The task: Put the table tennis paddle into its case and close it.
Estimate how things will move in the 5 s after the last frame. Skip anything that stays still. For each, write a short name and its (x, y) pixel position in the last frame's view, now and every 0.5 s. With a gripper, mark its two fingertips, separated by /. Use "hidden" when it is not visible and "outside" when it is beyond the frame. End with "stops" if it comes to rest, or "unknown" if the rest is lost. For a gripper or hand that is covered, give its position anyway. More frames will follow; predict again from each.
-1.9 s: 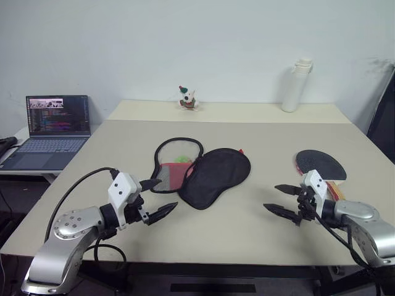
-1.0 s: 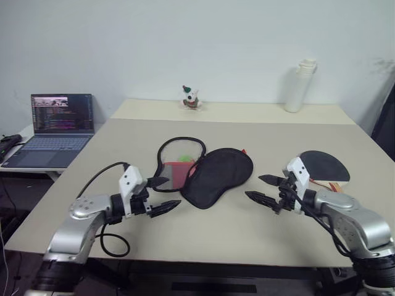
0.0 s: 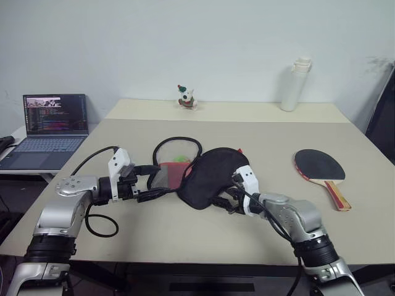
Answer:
black and red paddle case: (199, 172) (195, 172) (192, 172) (194, 172) (207, 177) (214, 177) (216, 178) (215, 178) (214, 178) (211, 178) (218, 171)
table tennis paddle: (322, 173) (318, 172) (315, 171) (314, 170) (314, 170) (314, 170) (314, 170) (311, 170) stops
green plush zipper charm: (181, 162) (178, 162) (175, 163) (173, 163) (177, 164) (180, 165) (181, 165) (181, 165) (180, 165) (180, 165) (186, 163)
left gripper: (161, 168)/(171, 191) (162, 175)/(168, 200) (163, 182)/(166, 209) (163, 187)/(165, 216) (166, 190)/(167, 219) (167, 188)/(168, 217) (168, 187)/(169, 216) stops
right gripper: (223, 190)/(209, 199) (220, 191)/(210, 197) (216, 191)/(211, 195) (224, 188)/(222, 190) (247, 187)/(246, 189) (258, 176)/(257, 178) (259, 179)/(258, 181) (255, 171)/(254, 174) (252, 164)/(251, 166) (244, 163)/(243, 165) (250, 155)/(249, 157)

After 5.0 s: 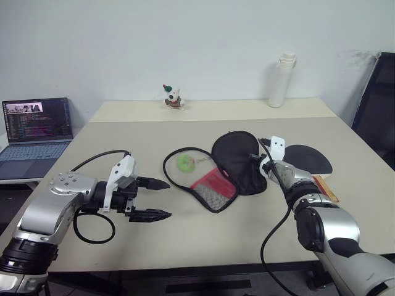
table tennis paddle: (310, 169) (312, 170) (312, 170) (312, 170) (311, 170) (307, 168) (308, 168) (304, 159) (278, 133) (249, 151) (245, 156)
green plush zipper charm: (186, 163) (196, 160) stops
left gripper: (171, 187)/(172, 215) (172, 184)/(173, 212) (172, 184)/(173, 212) (172, 184)/(173, 212) (182, 166)/(188, 192) (196, 151)/(204, 175) (189, 158)/(198, 182) (179, 165)/(189, 188) (174, 167)/(185, 190) stops
right gripper: (250, 155)/(249, 157) (257, 154)/(256, 157) (258, 154)/(257, 157) (264, 151)/(257, 158) (293, 149)/(278, 157) (318, 175)/(309, 183) (317, 173)/(304, 179) (309, 169)/(304, 172) (283, 146)/(277, 149) (254, 163)/(249, 166) (250, 167)/(245, 170)

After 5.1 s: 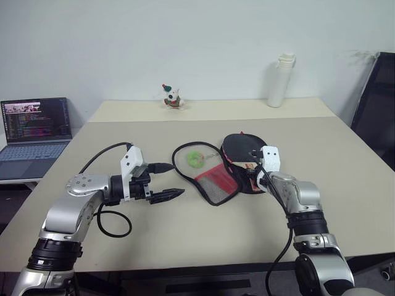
black and red paddle case: (223, 168) (223, 168) (223, 168) (223, 168) (223, 168) (235, 162) (248, 158) (246, 161) (250, 161) (246, 161) (238, 161)
left gripper: (175, 167)/(186, 190) (175, 166)/(186, 190) (173, 173)/(179, 187) (171, 181)/(171, 183) (178, 176)/(179, 178) (207, 148)/(207, 150) (235, 132)/(236, 134) (218, 153)/(218, 155) (192, 155)/(192, 157) (193, 155)/(193, 157) (177, 178)/(177, 180)
right gripper: (251, 168)/(246, 171) (252, 168)/(247, 171) (258, 159)/(244, 169) (262, 153)/(246, 166) (261, 162)/(244, 177) (283, 164)/(266, 178) (308, 163)/(288, 173) (289, 158)/(271, 163) (279, 165)/(260, 169) (260, 165)/(254, 168) (248, 168)/(246, 171)

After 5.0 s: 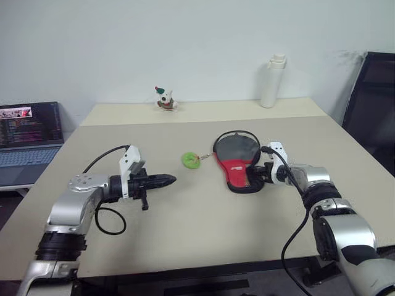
black and red paddle case: (238, 161) (218, 182) (216, 202) (220, 210) stops
table tennis paddle: (238, 158) (218, 178) (216, 197) (220, 204) stops
green plush zipper charm: (191, 160) (184, 162) (186, 166) (189, 171) (191, 171) (195, 171) (194, 171) (193, 170) (193, 170) (193, 169) (197, 165)
left gripper: (177, 178)/(177, 180) (177, 196)/(177, 198) (175, 210)/(175, 213) (179, 215)/(179, 217) (179, 215)/(179, 217) (179, 194)/(181, 198) (172, 163)/(182, 176) (186, 163)/(200, 174) (186, 165)/(200, 176) (192, 170)/(195, 174) (197, 167)/(198, 169)
right gripper: (248, 168)/(246, 171) (225, 191)/(224, 194) (226, 216)/(225, 218) (230, 225)/(228, 228) (231, 226)/(229, 229) (254, 219)/(238, 237) (238, 187)/(221, 202) (222, 187)/(206, 201) (220, 189)/(204, 202) (217, 190)/(202, 201) (216, 193)/(202, 204)

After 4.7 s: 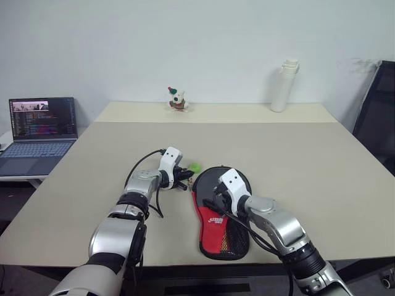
green plush zipper charm: (193, 169) (200, 162) (207, 156) hidden hidden hidden (253, 169) (253, 167) (252, 166) (253, 166) (256, 167)
left gripper: (193, 171)/(194, 173) (199, 164)/(201, 166) (206, 156)/(207, 158) (236, 166)/(237, 168) (254, 166)/(258, 175) (241, 146)/(251, 159) (218, 140)/(231, 147) (217, 158)/(227, 170) (222, 174)/(229, 190) (218, 186)/(222, 202) (222, 187)/(225, 205)
right gripper: (216, 190)/(202, 201) (216, 194)/(202, 205) (217, 199)/(203, 210) (217, 206)/(204, 217) (217, 210)/(204, 221) (218, 209)/(203, 220) (236, 194)/(218, 203) (258, 171)/(242, 179) (259, 168)/(249, 177) (258, 165)/(251, 172) (260, 168)/(258, 171)

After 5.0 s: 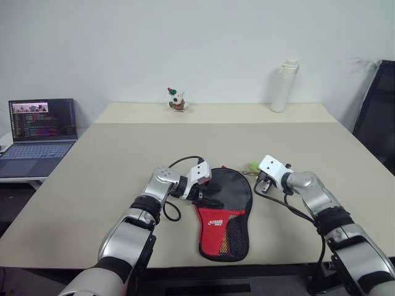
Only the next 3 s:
green plush zipper charm: (256, 167) (268, 207) (275, 252) (269, 285) (256, 285) (247, 280) (249, 275)
left gripper: (222, 187)/(225, 205) (225, 191)/(228, 208) (228, 193)/(230, 210) (228, 194)/(230, 210) (225, 193)/(228, 210) (207, 189)/(212, 204) (185, 180)/(193, 194)
right gripper: (260, 168)/(258, 171) (272, 212)/(270, 215) (280, 259)/(278, 262) (278, 288)/(276, 293) (269, 249)/(266, 258) (269, 187)/(265, 196) (283, 175)/(279, 183)

